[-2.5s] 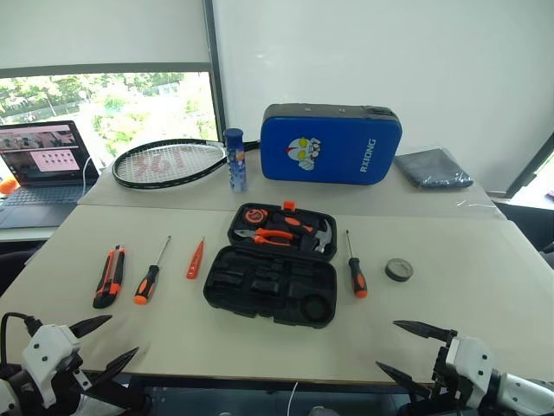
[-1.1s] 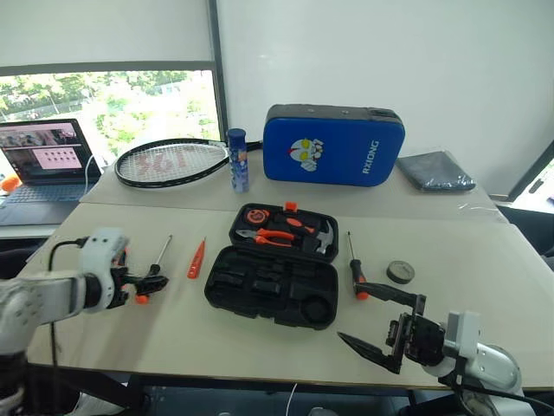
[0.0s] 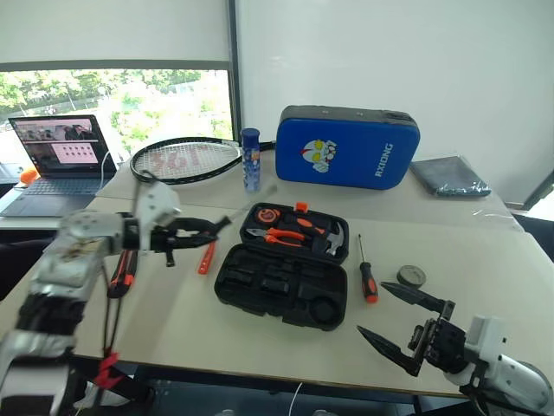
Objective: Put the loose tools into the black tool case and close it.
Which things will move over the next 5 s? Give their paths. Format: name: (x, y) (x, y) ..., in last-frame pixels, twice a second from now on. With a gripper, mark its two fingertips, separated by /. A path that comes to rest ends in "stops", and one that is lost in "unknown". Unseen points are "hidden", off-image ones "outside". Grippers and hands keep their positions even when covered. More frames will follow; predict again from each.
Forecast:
black tool case: (285, 267) (279, 267) (281, 265) (280, 264) (282, 264) (280, 264) (280, 265) (278, 265) (281, 265) (276, 265) (273, 265)
black and orange screwdriver: (228, 222) (267, 259) (268, 257) (267, 256) (269, 256) (267, 256) (267, 260) (267, 260) (272, 261) (266, 261) (263, 261)
black and orange screwdriver: (367, 273) (363, 270) (365, 271) (364, 270) (367, 271) (364, 270) (364, 271) (362, 271) (365, 272) (359, 270) (347, 254)
orange voltage tester pen: (208, 257) (201, 259) (204, 258) (204, 257) (206, 257) (204, 257) (205, 257) (203, 259) (208, 258) (200, 260) (197, 260)
orange and black utility knife: (125, 269) (116, 272) (120, 270) (119, 270) (122, 269) (119, 270) (121, 271) (119, 274) (125, 271) (115, 276) (111, 277)
roll of black tape: (411, 277) (407, 274) (409, 275) (408, 274) (410, 276) (408, 274) (409, 275) (405, 274) (408, 276) (403, 272) (400, 270)
left gripper: (216, 225)/(217, 238) (252, 255)/(248, 267) (254, 254)/(250, 265) (267, 252)/(256, 262) (267, 244)/(265, 249) (267, 252)/(266, 257) (269, 254)/(267, 258) (264, 257)/(261, 263) (177, 264)/(183, 297) (199, 258)/(203, 296) (196, 261)/(202, 298)
right gripper: (380, 283)/(357, 326) (388, 273)/(359, 310) (386, 279)/(357, 316) (381, 283)/(352, 320) (379, 283)/(351, 320) (379, 285)/(351, 322) (381, 287)/(351, 322) (400, 291)/(368, 322) (450, 337)/(411, 357) (405, 258)/(373, 272) (377, 247)/(356, 259)

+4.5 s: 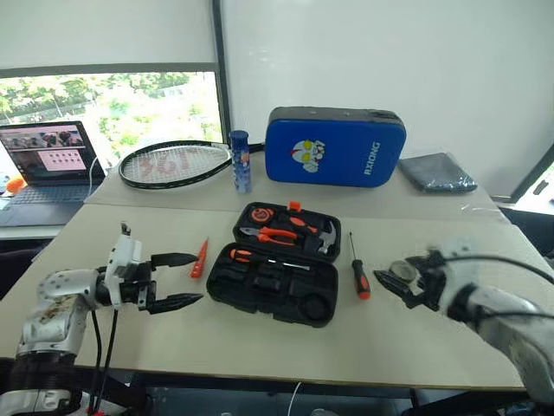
black and orange screwdriver: (359, 270) (347, 254) (335, 239) (305, 247) (298, 258) (290, 269) (290, 274) (291, 274) (286, 274) (291, 275) (292, 275)
orange and black utility knife: (115, 276) (111, 277) (106, 278) (104, 278) (104, 278) (104, 278) (108, 276) (109, 276) (105, 278) (111, 275) hidden
left gripper: (199, 258)/(203, 296) (196, 261)/(202, 298) (192, 264)/(201, 300) (188, 270)/(200, 304) (187, 271)/(201, 306) (186, 272)/(201, 307) (186, 273)/(202, 308) (189, 270)/(203, 304) (185, 275)/(202, 309) (125, 299)/(153, 321) (126, 300)/(153, 312)
right gripper: (405, 258)/(373, 272) (377, 247)/(356, 259) (348, 236)/(338, 247) (313, 249)/(308, 260) (304, 258)/(299, 269) (295, 267)/(290, 278) (292, 251)/(291, 269) (286, 267)/(284, 272) (279, 269)/(277, 274) (327, 272)/(322, 287) (356, 273)/(345, 303)

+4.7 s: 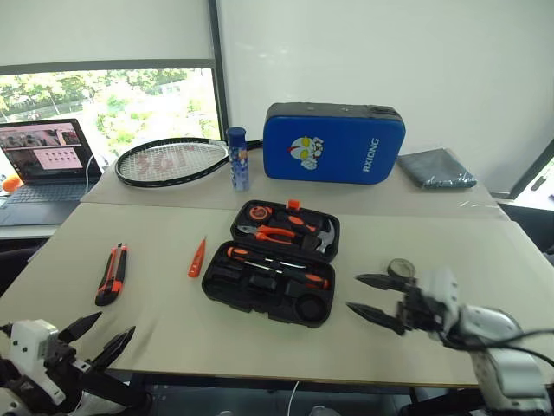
orange voltage tester pen: (197, 259) (200, 259) (202, 259) (201, 257) (208, 244) (236, 246) (249, 270) stops
left gripper: (102, 312)/(136, 326) (142, 292)/(164, 303) (183, 272)/(192, 280) (210, 256)/(209, 263) (207, 245)/(206, 257) (229, 243)/(228, 255) (240, 260)/(237, 274) (242, 259)/(239, 273) (243, 258)/(240, 272) (246, 258)/(241, 275) (247, 258)/(243, 271)
right gripper: (355, 277)/(346, 303) (357, 271)/(344, 302) (359, 264)/(341, 301) (360, 259)/(339, 299) (363, 261)/(342, 301) (369, 270)/(348, 310) (372, 277)/(350, 317) (370, 279)/(349, 318) (367, 278)/(346, 318) stops

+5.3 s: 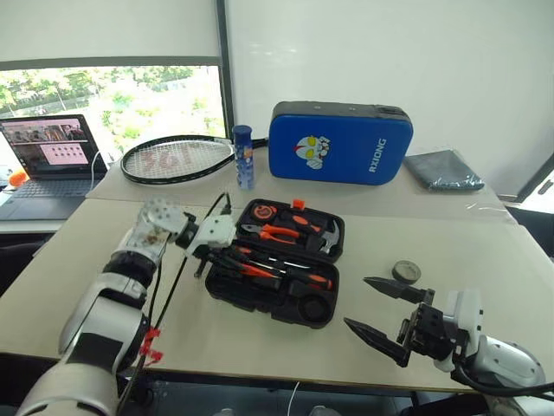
orange and black utility knife: (117, 271) (120, 269) (121, 269) (119, 270) (119, 270) (117, 271) (111, 275) (118, 271) (116, 272) (113, 273) (158, 220)
left gripper: (248, 258)/(244, 270) (254, 265)/(251, 269) (252, 269)/(249, 272) (255, 263)/(253, 267) (255, 263)/(253, 267) (258, 270)/(256, 275) (164, 281)/(164, 284) (131, 274)/(132, 281) (123, 261)/(124, 272) (127, 265)/(123, 276) (161, 212)/(170, 225)
right gripper: (363, 279)/(344, 318) (361, 279)/(342, 318) (358, 282)/(339, 321) (358, 285)/(339, 325) (357, 284)/(338, 324) (357, 283)/(338, 322) (360, 279)/(341, 319) (351, 278)/(335, 321) (340, 277)/(326, 323) (335, 272)/(319, 317) (352, 266)/(333, 311)

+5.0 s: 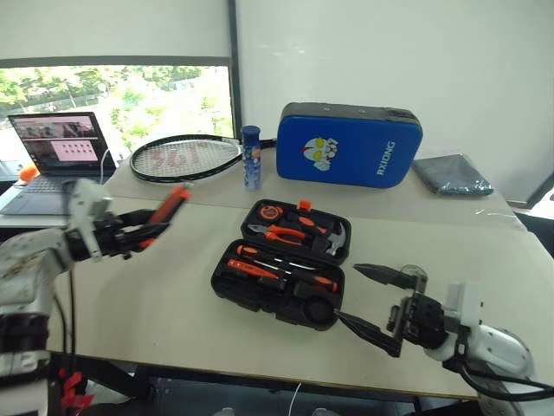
orange and black utility knife: (158, 220) (242, 280) (253, 285) (255, 287) (255, 289) stops
left gripper: (161, 212)/(170, 225) (235, 272)/(235, 291) (243, 278)/(240, 294) (246, 279)/(245, 294) (254, 281)/(252, 291) (261, 283)/(259, 288) (262, 283)/(261, 287) (256, 276)/(255, 284) (242, 261)/(243, 280) (237, 263)/(239, 293) (233, 264)/(235, 305)
right gripper: (352, 266)/(333, 311) (366, 299)/(347, 341) (356, 302)/(336, 343) (355, 299)/(335, 340) (354, 302)/(335, 341) (353, 304)/(334, 343) (351, 305)/(333, 344) (363, 308)/(344, 348) (392, 309)/(370, 345) (399, 288)/(378, 319) (407, 268)/(387, 293)

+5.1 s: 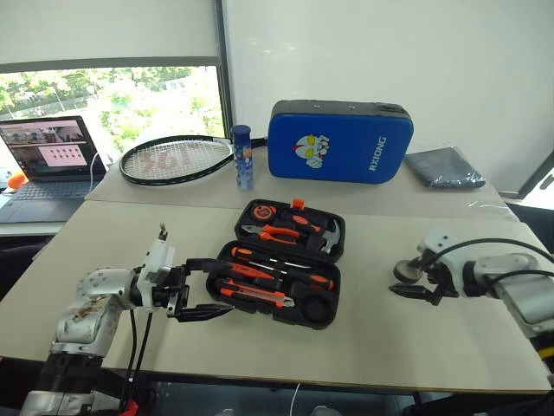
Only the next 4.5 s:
black tool case: (278, 264) (277, 264) (275, 263) (274, 263) (274, 263) (274, 263) (280, 267) (285, 272) (283, 277) (282, 277)
black and orange screwdriver: (267, 259) (267, 259) (265, 258) (264, 257) (264, 257) (265, 257) (267, 263) (270, 271) (267, 276) (267, 276)
black and orange screwdriver: (295, 276) (295, 275) (292, 275) (292, 274) (292, 274) (293, 273) (299, 277) (304, 283) (302, 287) (301, 287)
orange voltage tester pen: (250, 270) (250, 270) (247, 270) (246, 270) (246, 270) (247, 270) (252, 278) (257, 287) (254, 294) (253, 294)
orange and black utility knife: (254, 293) (253, 293) (252, 293) (250, 292) (249, 292) (251, 291) (258, 300) (265, 310) (264, 318) (263, 318)
roll of black tape: (408, 271) (390, 271) (325, 278) (313, 303) (313, 306) (313, 305) (323, 309) (333, 315) (332, 320) (332, 320)
left gripper: (232, 264)/(234, 308) (233, 270)/(233, 314) (230, 274)/(230, 319) (229, 276)/(230, 320) (229, 276)/(229, 318) (183, 244)/(190, 252) (208, 262)/(208, 266) (220, 281)/(220, 286) (215, 288)/(215, 291) (225, 250)/(225, 254)
right gripper: (409, 263)/(389, 288) (391, 267)/(375, 282) (325, 281)/(316, 293) (313, 300)/(305, 319) (304, 295)/(303, 328) (351, 289)/(346, 300) (350, 282)/(350, 286) (349, 282)/(349, 287) (351, 297)/(351, 302) (342, 254)/(341, 258)

